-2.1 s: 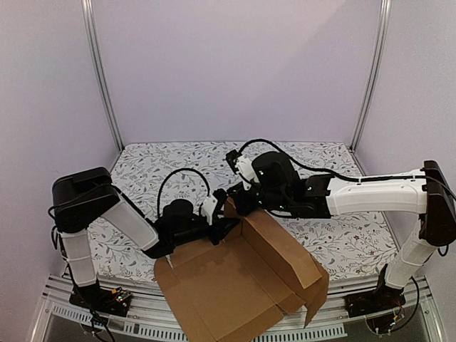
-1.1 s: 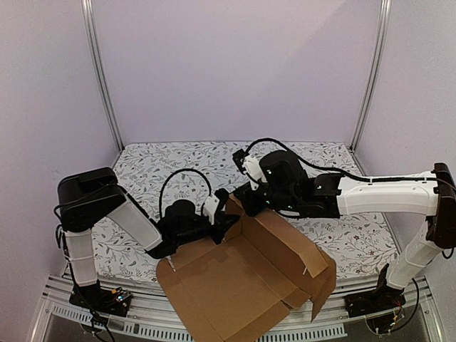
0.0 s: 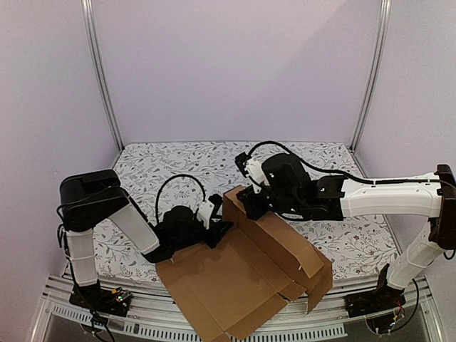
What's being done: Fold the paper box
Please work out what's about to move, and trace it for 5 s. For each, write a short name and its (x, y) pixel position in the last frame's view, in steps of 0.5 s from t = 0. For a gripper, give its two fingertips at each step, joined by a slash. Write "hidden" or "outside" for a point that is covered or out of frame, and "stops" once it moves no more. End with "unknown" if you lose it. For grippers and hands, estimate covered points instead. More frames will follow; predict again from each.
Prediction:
brown cardboard box: (244, 266) (247, 265) (247, 265) (246, 266) (244, 266) (242, 261) (237, 255) (231, 251) (227, 249) stops
robot's left gripper: (225, 217)/(231, 222) (231, 217)/(232, 217) (228, 205)/(235, 211) (232, 203)/(236, 207) (235, 204)/(236, 205) (228, 199)/(229, 200) (206, 195)/(206, 195) (194, 197)/(195, 197) (188, 198)/(189, 199) (184, 202)/(184, 202) (184, 202)/(185, 202)
robot's right gripper: (239, 196)/(239, 196) (239, 196)/(239, 196) (239, 196)/(239, 196) (240, 196)/(240, 196) (240, 196)/(240, 196) (242, 193)/(252, 187) (260, 185)/(281, 171) (273, 185)/(296, 170) (292, 176)/(292, 176) (287, 187)/(287, 187) (271, 190)/(271, 190)

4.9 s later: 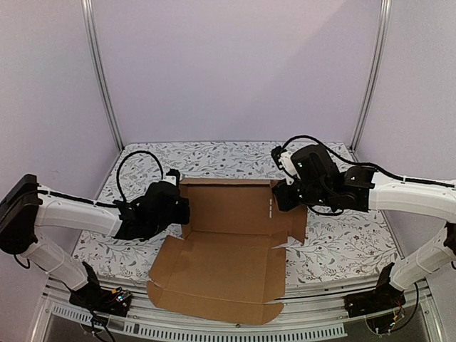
brown cardboard box: (226, 247) (229, 244) (232, 240) (232, 239) (229, 226) (225, 212) (223, 203) (221, 194) (224, 199) (229, 211) (234, 222)
robot's left gripper: (184, 202)/(185, 202) (185, 202)/(186, 202) (188, 203)/(189, 203) (189, 203)/(190, 202) (186, 201)/(186, 201) (189, 196)/(189, 196) (190, 191)/(191, 190) (189, 188)/(190, 187) (190, 188)/(190, 187) (188, 186)/(188, 185) (189, 183)/(190, 182)
robot's right gripper: (275, 190)/(275, 190) (262, 184)/(262, 184) (261, 173)/(261, 173) (263, 174)/(263, 174) (286, 176)/(286, 176) (302, 196)/(302, 196) (285, 186)/(285, 186) (283, 166)/(283, 166) (268, 170)/(268, 170) (269, 185)/(269, 185) (280, 195)/(280, 194)

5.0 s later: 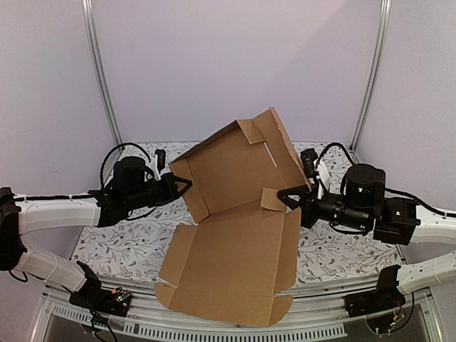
brown cardboard box: (234, 222) (222, 220) (218, 233) (212, 241) (206, 242) (203, 241) (202, 242) (201, 242) (208, 244) stops
robot's left gripper: (189, 183)/(190, 183) (188, 182)/(188, 181) (188, 179)/(188, 179) (189, 181)/(190, 182) (188, 182)/(188, 182) (182, 181)/(182, 182) (177, 183)/(177, 183) (176, 184)/(176, 184) (176, 187)/(177, 187) (170, 186)/(171, 186) (167, 190)/(168, 190)
robot's right gripper: (279, 194)/(279, 194) (307, 200)/(311, 197) (318, 200)/(327, 191) (294, 214)/(302, 199) (272, 218)/(278, 203) (261, 216)/(269, 203) (249, 219)/(260, 206) (249, 210)/(263, 200) (253, 205)/(269, 197) (258, 202)/(276, 194) (256, 201)/(275, 195)

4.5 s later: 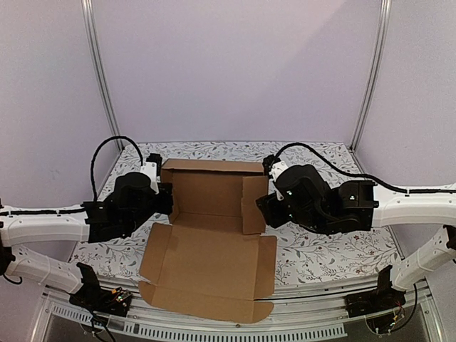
robot's left gripper: (170, 186)/(171, 186) (167, 190)/(168, 190) (165, 196)/(166, 196) (162, 200)/(163, 200) stops
robot's right gripper: (258, 202)/(276, 194) (256, 201)/(275, 195) (250, 201)/(273, 194) (242, 207)/(265, 200) (240, 212)/(262, 204) (232, 220)/(254, 210) (228, 226)/(251, 211) (233, 235)/(252, 213) (242, 224)/(257, 210) (245, 218)/(253, 211) (245, 210)/(250, 207)

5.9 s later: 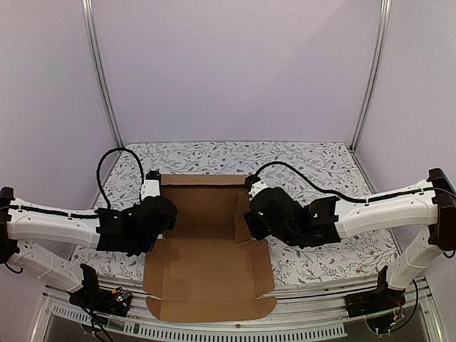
brown cardboard box: (209, 249) (210, 249) (211, 249) (215, 248) (216, 251) (216, 254) (218, 255) (219, 255) (220, 256) (220, 257) (218, 259)
robot's left gripper: (161, 200)/(162, 200) (162, 201)/(163, 201) (161, 203)/(162, 203) (160, 205)/(161, 205) (163, 209)/(164, 209) (163, 214)/(164, 214) (163, 216)/(164, 216) (164, 216)/(165, 216) (163, 218)/(172, 218) (155, 218)/(180, 219) (139, 206)/(161, 210)
robot's right gripper: (246, 215)/(264, 206) (241, 210)/(257, 202) (239, 208)/(253, 204) (246, 201)/(247, 201) (241, 203)/(249, 202) (240, 210)/(248, 208) (241, 211)/(248, 209) (247, 210)/(248, 209) (248, 208)/(249, 208) (244, 207)/(244, 207) (235, 205)/(236, 205)

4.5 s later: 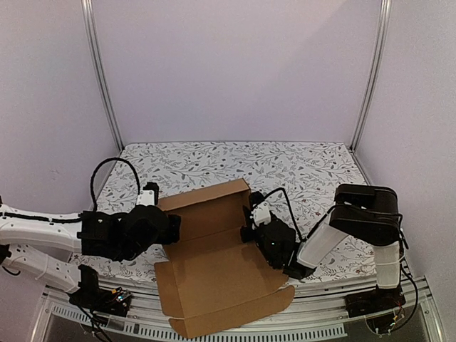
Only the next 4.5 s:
brown cardboard box: (220, 257) (218, 259) (218, 263) (218, 265) stops
robot's left gripper: (155, 218)/(180, 219) (139, 206)/(161, 210) (182, 180)/(182, 180) (217, 177)/(217, 177) (227, 186)/(227, 186) (230, 186)/(231, 186) (231, 187)/(231, 187) (233, 189)/(234, 189) stops
robot's right gripper: (244, 207)/(244, 207) (235, 205)/(236, 205) (223, 208)/(223, 208) (220, 211)/(221, 210) (219, 212)/(220, 211) (219, 218)/(224, 214) (223, 217)/(224, 216) (221, 217)/(226, 213) (223, 211)/(223, 211) (220, 210)/(225, 206)

